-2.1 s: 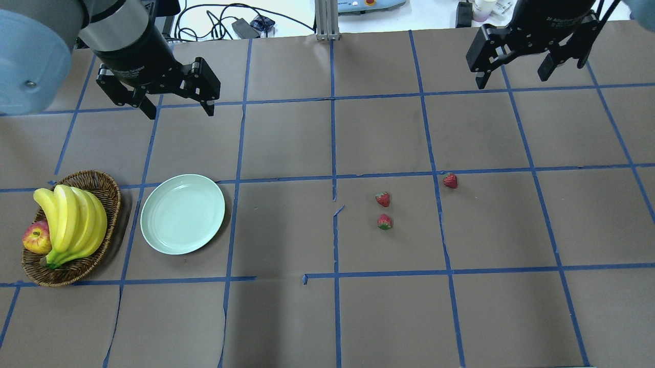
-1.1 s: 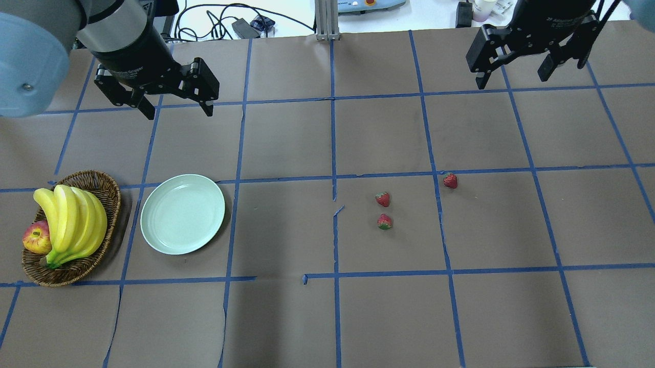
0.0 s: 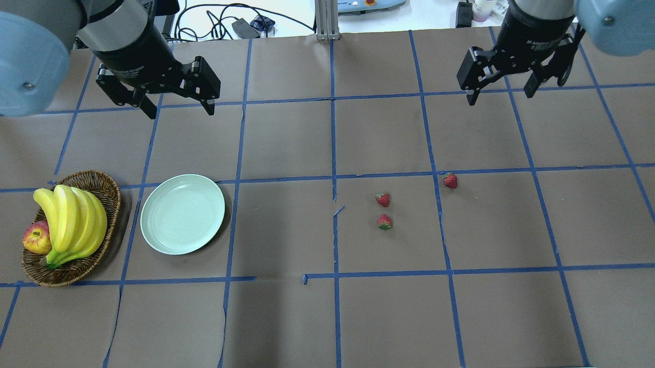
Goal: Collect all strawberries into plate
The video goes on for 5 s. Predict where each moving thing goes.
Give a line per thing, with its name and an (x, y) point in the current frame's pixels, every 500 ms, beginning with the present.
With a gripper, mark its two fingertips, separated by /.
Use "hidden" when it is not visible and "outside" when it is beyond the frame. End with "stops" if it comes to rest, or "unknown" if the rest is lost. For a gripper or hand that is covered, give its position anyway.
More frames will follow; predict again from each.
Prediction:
red strawberry: (450, 181) (450, 181) (450, 181) (451, 178) (451, 173) (420, 156) (344, 171) (300, 200) (295, 193) (294, 185) (294, 185)
robot's right gripper: (472, 101)/(525, 94) (449, 147)/(491, 142) (436, 182)/(473, 177) (435, 184)/(469, 178) (446, 174)/(459, 171) (423, 149)/(435, 148) (327, 164)/(340, 165) (295, 205)/(308, 206) (296, 186)/(330, 190) (363, 182)/(401, 184) (370, 191)/(406, 193)

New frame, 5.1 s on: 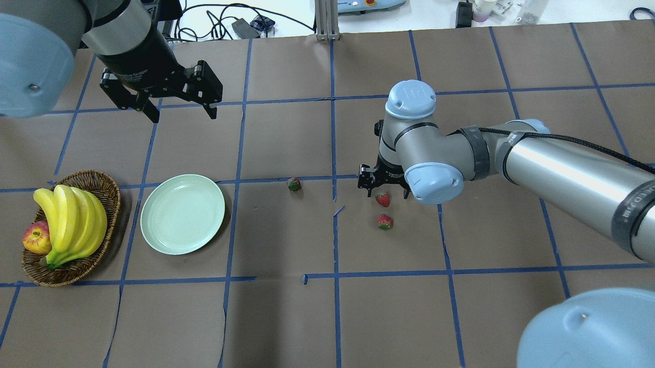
red strawberry: (383, 199) (383, 195) (361, 176) (313, 210) (312, 207) (315, 198) (315, 198) (315, 198) hidden hidden (315, 198)
red strawberry: (385, 222) (385, 222) (385, 222) (385, 222) (385, 222) (385, 222) (385, 222) (381, 220) (326, 206) (298, 226) (282, 223)
robot's right gripper: (371, 193)/(406, 195) (378, 199)/(396, 200) (354, 175)/(367, 176) (303, 212)/(316, 215) (299, 220)/(331, 223) (351, 206)/(389, 207) (373, 219)/(407, 220) (380, 221)/(393, 221) (322, 207)/(335, 209) (291, 226)/(304, 229) (314, 197)/(348, 202)

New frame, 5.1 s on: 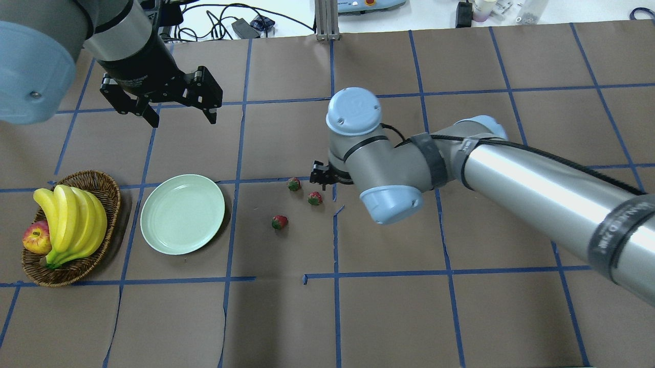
red strawberry: (279, 222) (281, 223) (283, 224) (283, 224) (283, 224) (283, 224) (283, 224) (280, 220) (244, 211) (210, 207) (201, 210)
robot's left gripper: (160, 123)/(212, 119) (160, 123)/(213, 119) (162, 123)/(214, 118) (172, 132)/(223, 128) (231, 169)/(275, 167) (257, 205)/(292, 205) (263, 220)/(295, 220) (274, 222)/(288, 222) (250, 209)/(262, 209) (188, 212)/(201, 213) (192, 212)/(219, 211)
robot's right gripper: (329, 187)/(366, 192) (414, 146)/(457, 146) (457, 93)/(510, 91) (469, 80)/(527, 78) stops

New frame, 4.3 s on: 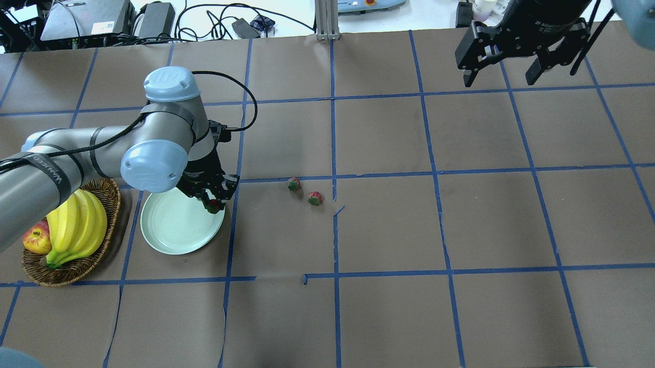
red strawberry: (294, 185) (294, 185) (294, 185) (297, 183) (301, 180) (303, 178) (298, 177) (241, 194) (181, 213) (161, 223) (160, 221)
red strawberry: (214, 205) (205, 208) (196, 211) stops
robot's left gripper: (211, 207)/(224, 207) (183, 220)/(199, 220) (225, 197)/(258, 194) (268, 185)/(296, 180) (277, 180)/(304, 173) (286, 179)/(312, 173) (292, 177)/(305, 174) (242, 178)/(257, 177) (175, 211)/(189, 213) (157, 219)/(173, 220) (200, 200)/(237, 200)

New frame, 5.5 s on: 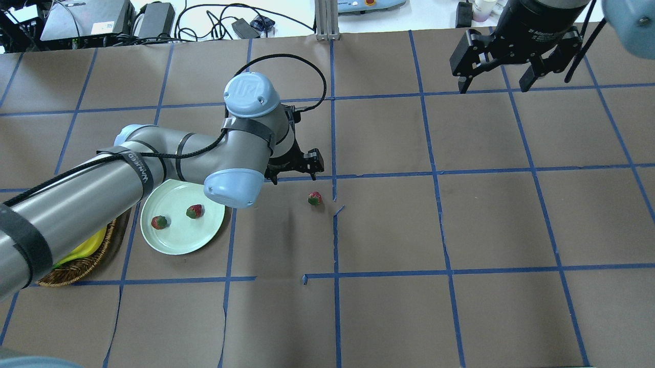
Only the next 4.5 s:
red strawberry: (315, 198) (315, 198) (315, 191) (268, 180) hidden hidden (167, 240) stops
robot's left gripper: (278, 181)/(312, 177) (296, 191)/(327, 187) (310, 198)/(325, 196) (273, 178)/(286, 178) (189, 195)/(202, 197) (163, 208)/(180, 208) (159, 163)/(201, 160) (165, 108)/(215, 102) (161, 102)/(213, 96) (158, 96)/(210, 94)

